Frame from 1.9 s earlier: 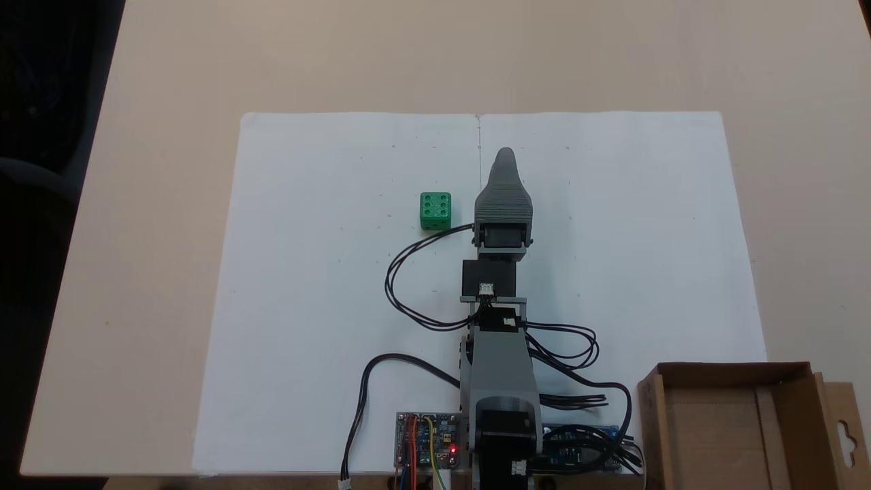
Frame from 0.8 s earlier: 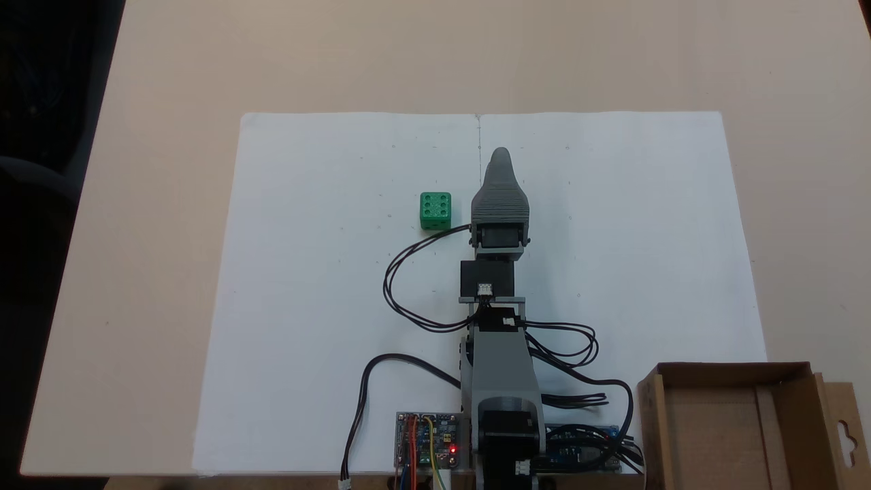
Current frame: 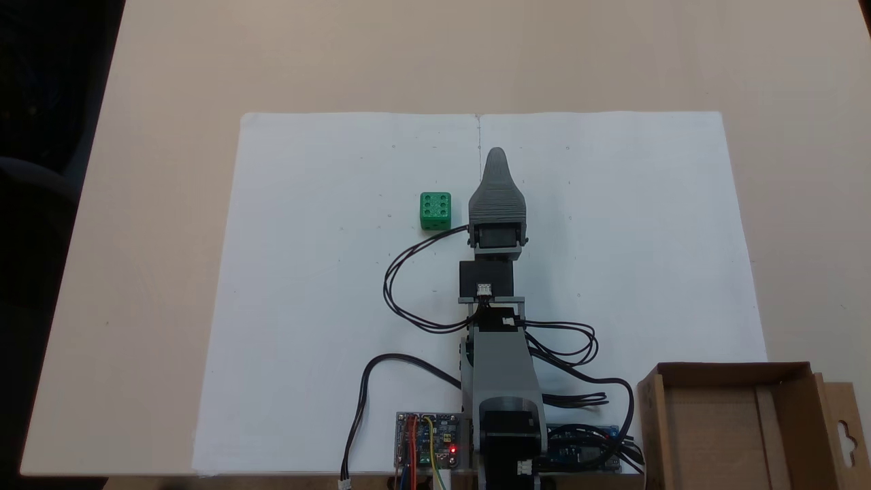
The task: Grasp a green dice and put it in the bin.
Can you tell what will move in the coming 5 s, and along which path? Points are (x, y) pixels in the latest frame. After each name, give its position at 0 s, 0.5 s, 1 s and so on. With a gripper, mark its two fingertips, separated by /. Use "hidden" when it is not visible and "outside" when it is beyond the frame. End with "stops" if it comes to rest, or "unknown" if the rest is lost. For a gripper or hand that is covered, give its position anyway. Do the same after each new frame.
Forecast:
gripper: (500, 153)/(496, 163) (500, 153)/(496, 162) (498, 117)/(496, 150) (495, 130)/(495, 176) (490, 145)/(486, 192) (462, 155)/(458, 200) (455, 168)/(450, 210) (454, 168)/(448, 208) (451, 171)/(446, 209) (448, 170)/(442, 208) (444, 173)/(439, 211)

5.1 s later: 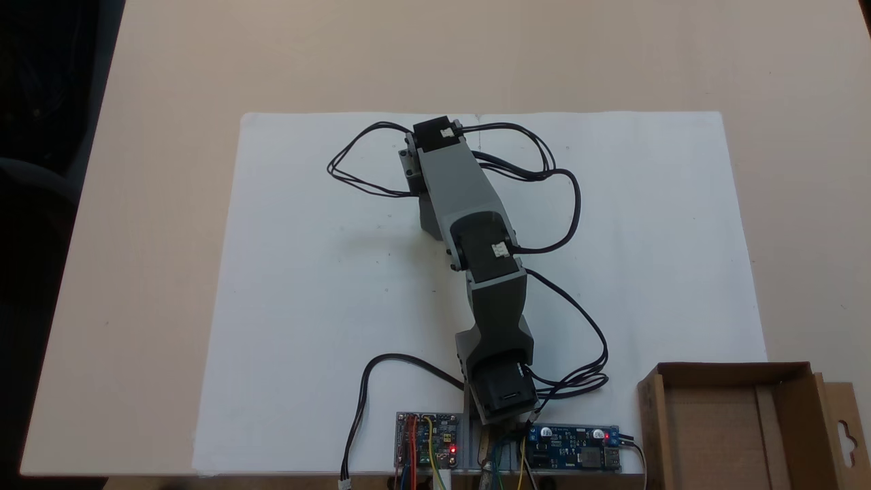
gripper: (443, 174)/(439, 212) (438, 179)/(434, 217) (437, 189)/(434, 217) (439, 195)/(437, 215) (489, 147)/(480, 167) (640, 100)/(621, 118) (802, 209)/(773, 222) (824, 358)/(792, 365) (823, 410)/(789, 417) (853, 395)/(792, 410) (820, 171)/(767, 209)

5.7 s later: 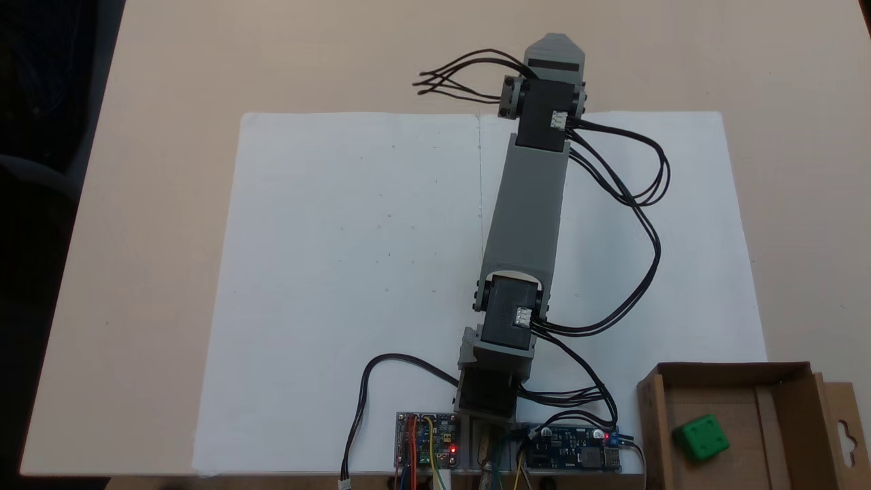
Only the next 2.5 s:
gripper: (558, 22)/(547, 80) (497, 126)/(495, 176) (497, 180)/(495, 223) (499, 174)/(496, 209) (502, 155)/(499, 181) (503, 152)/(500, 173)

